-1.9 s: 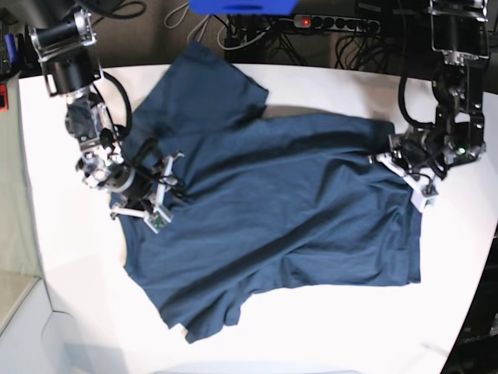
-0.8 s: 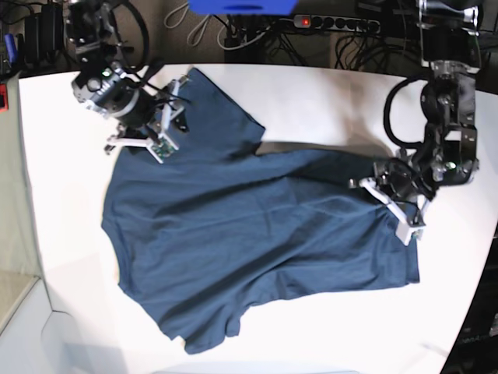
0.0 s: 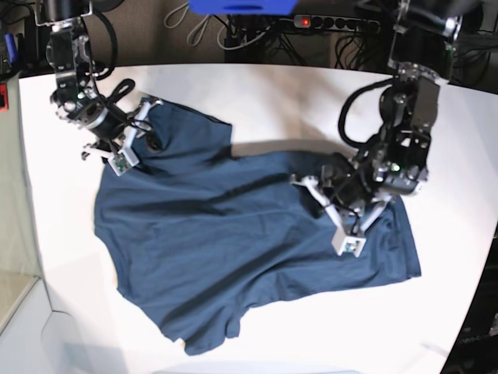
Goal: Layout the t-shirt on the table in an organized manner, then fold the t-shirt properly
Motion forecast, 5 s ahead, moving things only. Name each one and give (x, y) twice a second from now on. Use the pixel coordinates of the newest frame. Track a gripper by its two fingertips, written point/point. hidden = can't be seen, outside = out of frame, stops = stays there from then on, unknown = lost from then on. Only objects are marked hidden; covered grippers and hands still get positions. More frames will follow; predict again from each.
dark blue t-shirt: (236, 226) (236, 226) (236, 226) (236, 224) (236, 224) (236, 225) (236, 224) (239, 221) (252, 213) (254, 212) (256, 212)
robot's left gripper: (315, 205)/(313, 205) (321, 199)/(305, 197) (380, 193)/(331, 192) (412, 156)/(369, 167) (379, 171)/(339, 186) (374, 180)/(333, 193) (372, 181)/(371, 181) (415, 188)/(413, 188) (465, 206)/(421, 194) (432, 157)/(383, 142) (392, 130)/(344, 121)
robot's right gripper: (156, 145)/(139, 156) (157, 145)/(140, 155) (157, 145)/(140, 155) (157, 146)/(141, 157) (158, 147)/(141, 157) (158, 147)/(141, 157) (157, 150)/(140, 160) (149, 158)/(133, 168) stops

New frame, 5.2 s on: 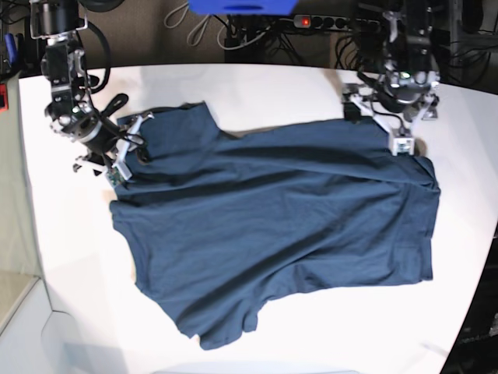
dark blue t-shirt: (257, 211) (257, 210) (257, 208) (257, 206) (259, 204) (262, 218) (275, 227) (293, 227) (299, 225) stops
robot's left gripper: (403, 121)/(356, 121) (396, 136)/(351, 140) (363, 144)/(351, 144) (362, 140)/(352, 140) (360, 122)/(359, 122) (376, 166)/(374, 166) (414, 166)/(412, 166) (411, 179)/(410, 179) (405, 144)/(404, 144) (376, 118)/(375, 118) (375, 121)/(374, 121)
robot's right gripper: (147, 157)/(131, 167) (147, 157)/(131, 167) (146, 145)/(130, 158) (142, 126)/(124, 138) (146, 122)/(134, 129) (127, 151)/(125, 152) (66, 235)/(65, 236) (145, 180)/(143, 181) (274, 161)/(259, 183) (326, 133)/(311, 157) (314, 143)/(310, 149)

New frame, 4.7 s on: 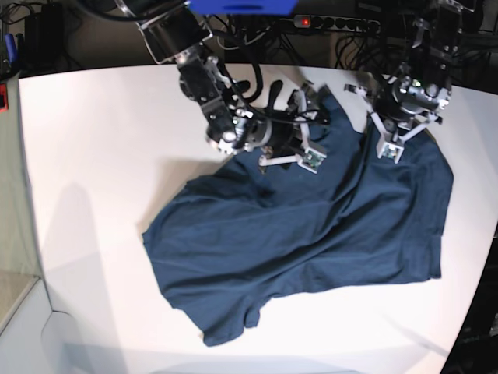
dark blue t-shirt: (304, 221) (298, 226) (293, 231) (286, 242) (277, 279) (268, 294) (263, 301) (261, 289) (279, 277) (297, 264) (309, 253)
robot's left gripper: (377, 119)/(376, 118) (373, 128)/(372, 128) (371, 132)/(370, 132) (358, 174)/(357, 174) (350, 286)/(349, 285) outside outside (371, 284)/(370, 283) (410, 206)/(409, 205) (392, 164)/(391, 163) (395, 136)/(394, 135)
robot's right gripper: (328, 125)/(314, 147) (292, 151)/(291, 153) (239, 184)/(237, 186) (192, 213)/(190, 214) (158, 309)/(156, 311) outside outside (174, 316)/(161, 322) (219, 285)/(202, 291) (249, 275)/(233, 281) (228, 256)/(212, 262)

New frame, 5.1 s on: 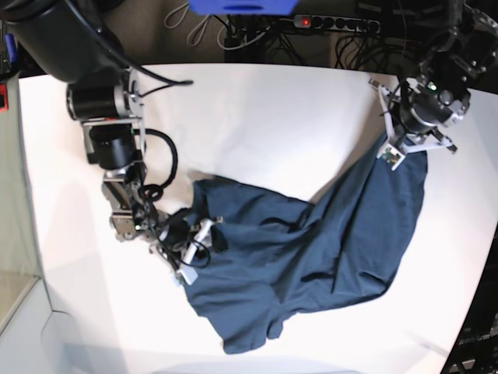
dark blue t-shirt: (311, 251) (311, 251) (299, 259) (279, 273) (226, 314) (174, 354) (201, 294) (231, 234) (233, 213) (233, 199) (231, 195)
robot's left gripper: (396, 131)/(395, 130) (395, 130)/(394, 129) (414, 171)/(412, 170) (418, 274)/(416, 274) outside outside (372, 293)/(371, 292) (381, 188)/(380, 187) (370, 129)/(370, 128) (365, 128)/(352, 98) (377, 147)/(356, 107)
robot's right gripper: (225, 249)/(210, 255) (235, 243)/(220, 249) (239, 240)/(238, 241) (155, 318)/(154, 319) outside outside (68, 291)/(66, 292) (90, 202)/(89, 203) (98, 155)/(97, 156) (84, 135)/(56, 148) (62, 152)/(34, 163)

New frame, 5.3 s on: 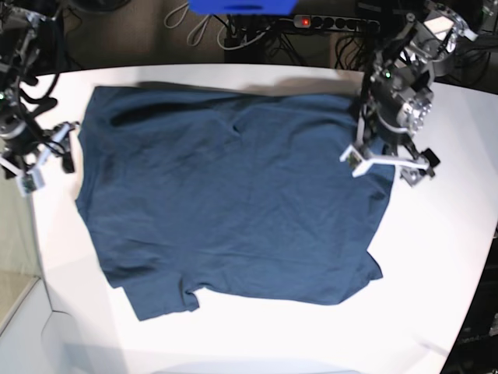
dark blue t-shirt: (230, 193) (230, 192) (230, 191) (231, 190) (231, 189) (224, 186) (216, 183) (211, 180) (202, 176) (196, 173) (196, 173)
robot's left gripper: (403, 176)/(373, 140) (403, 165)/(384, 122) (454, 235)/(416, 210) (375, 262)/(375, 262) (389, 287)/(389, 287) (358, 277)/(358, 277) (351, 239)/(351, 239) (350, 255)/(350, 255) (352, 250)/(352, 250) (334, 263)/(334, 263) (347, 255)/(318, 264)
robot's right gripper: (75, 173)/(47, 183) (105, 165)/(81, 172) (102, 167)/(78, 172) (100, 168)/(76, 174) (96, 166)/(73, 171) (92, 161)/(69, 167) (65, 189)/(40, 197) (173, 183)/(147, 195) (139, 158)/(116, 170) stops

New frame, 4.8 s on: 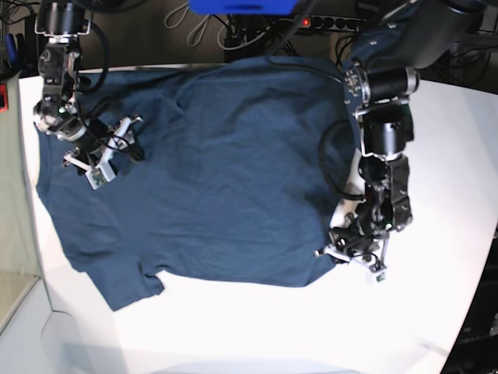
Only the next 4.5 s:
robot's left gripper: (340, 258)/(332, 260) (353, 257)/(317, 269) (349, 252)/(329, 261) (342, 253)/(342, 253) (354, 292)/(353, 292) (349, 308)/(348, 308) (361, 305)/(342, 303) (362, 290)/(336, 291) (419, 209)/(393, 213) (463, 176)/(436, 175)
robot's right gripper: (142, 155)/(119, 167) (142, 155)/(119, 167) (142, 155)/(119, 167) (142, 155)/(119, 167) (132, 155)/(109, 166) (131, 152)/(108, 163) (132, 152)/(108, 164) (127, 157)/(102, 171) (196, 157)/(168, 176) (314, 113)/(293, 141)

